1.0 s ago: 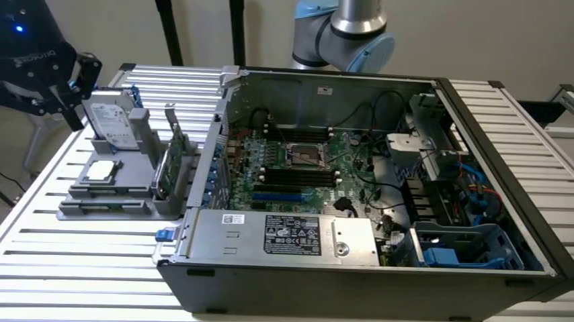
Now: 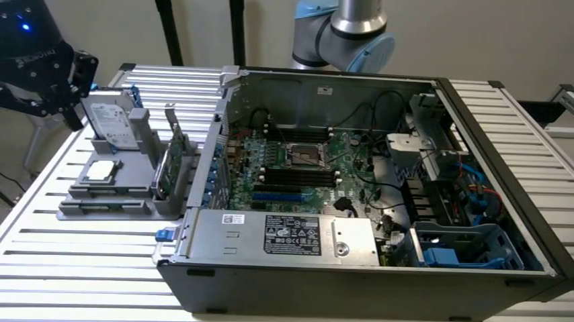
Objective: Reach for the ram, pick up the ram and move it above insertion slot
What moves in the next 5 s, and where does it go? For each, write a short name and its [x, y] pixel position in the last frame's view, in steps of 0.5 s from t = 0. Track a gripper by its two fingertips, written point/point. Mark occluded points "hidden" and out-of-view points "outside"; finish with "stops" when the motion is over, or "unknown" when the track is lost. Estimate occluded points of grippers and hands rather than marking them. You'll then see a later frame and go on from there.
gripper: [77, 128]/[77, 128] [76, 128]/[75, 128] [75, 128]/[75, 129] [75, 129]/[75, 129] [76, 130]/[76, 130] [77, 130]/[77, 130] [77, 131]/[77, 131] [79, 133]/[78, 134] [80, 137]/[80, 137] [81, 138]/[81, 139] [84, 134]/[79, 144]

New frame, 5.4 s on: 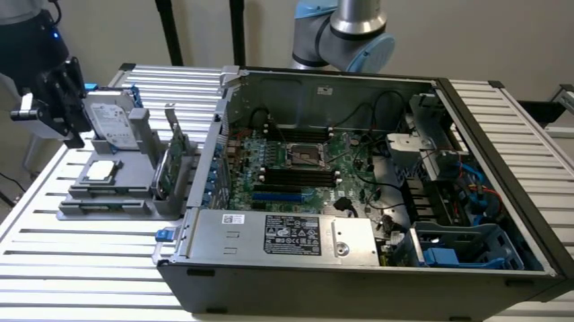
gripper: [85, 132]/[79, 147] [88, 137]/[82, 152] [91, 141]/[84, 156] [93, 146]/[87, 161] [95, 152]/[88, 168] [95, 159]/[88, 175] [96, 165]/[89, 181] [97, 170]/[91, 187] [99, 174]/[93, 191] [101, 178]/[95, 194] [103, 182]/[97, 198]

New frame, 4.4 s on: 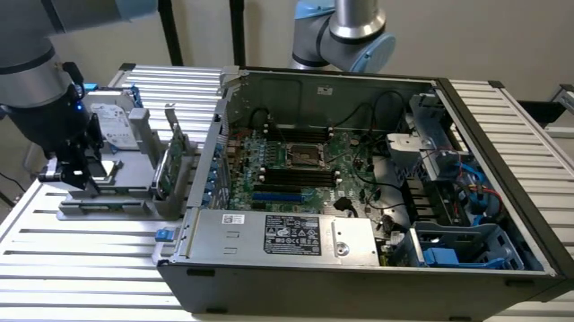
gripper: [101, 178]/[95, 194] [103, 181]/[97, 197] [105, 185]/[99, 201] [107, 188]/[101, 204] [107, 191]/[101, 207] [107, 194]/[101, 210] [109, 196]/[104, 212] [111, 198]/[106, 214] [110, 202]/[107, 211] stops

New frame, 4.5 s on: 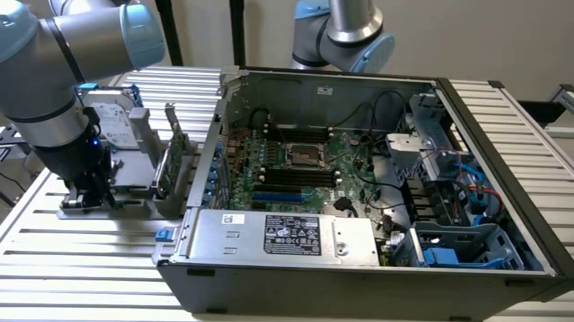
green RAM stick: [103, 207] [103, 207] [103, 207] [103, 206] [100, 200] [96, 192] [92, 183] [88, 174] [91, 165] [97, 155] [105, 144]
gripper: [109, 206]/[108, 208] [109, 206]/[108, 207] [109, 206]/[108, 207] [109, 205]/[108, 207] [106, 200]/[105, 202] [101, 193]/[100, 194] [95, 184]/[94, 186] [93, 176]/[92, 177] [96, 166]/[95, 168] [105, 156]/[105, 158] [116, 146]/[115, 148]

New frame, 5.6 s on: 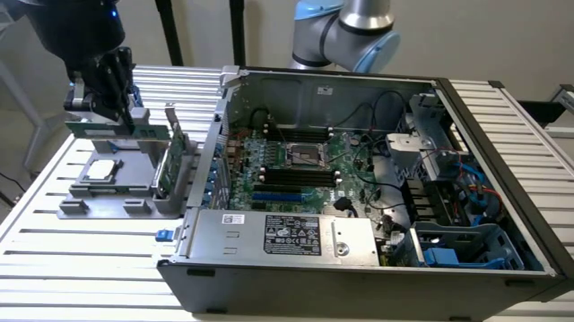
green RAM stick: [118, 131] [130, 123] [144, 118] [160, 116] [176, 115] [192, 114] [210, 112] [228, 111] [245, 111] [256, 108] [267, 104]
gripper: [129, 132]/[128, 134] [142, 122]/[141, 124] [155, 118]/[154, 120] [170, 117]/[170, 118] [186, 115]/[186, 117] [203, 114]/[203, 116] [220, 113]/[220, 115] [237, 113]/[237, 114] [254, 112]/[254, 114] [270, 111]/[270, 112] [279, 107]/[279, 108]

